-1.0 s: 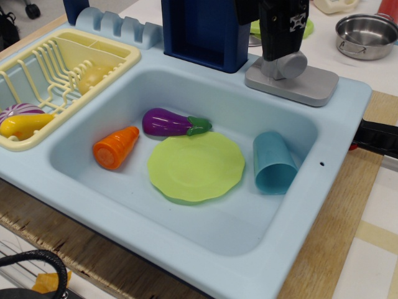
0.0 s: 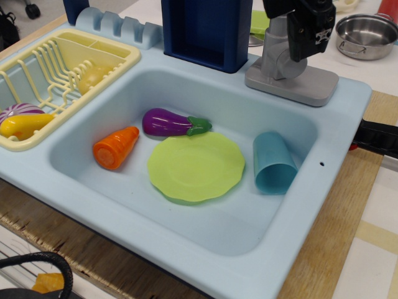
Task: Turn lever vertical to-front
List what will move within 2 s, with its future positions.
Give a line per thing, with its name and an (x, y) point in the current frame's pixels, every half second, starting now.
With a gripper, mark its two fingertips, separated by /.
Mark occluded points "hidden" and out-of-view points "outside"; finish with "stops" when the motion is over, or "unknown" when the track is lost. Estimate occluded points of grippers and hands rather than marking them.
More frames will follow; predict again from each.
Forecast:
black robot gripper: (297, 60)/(272, 17) (301, 59)/(280, 23) (300, 57)/(284, 35) (289, 54)/(279, 41) (271, 64)/(262, 53)

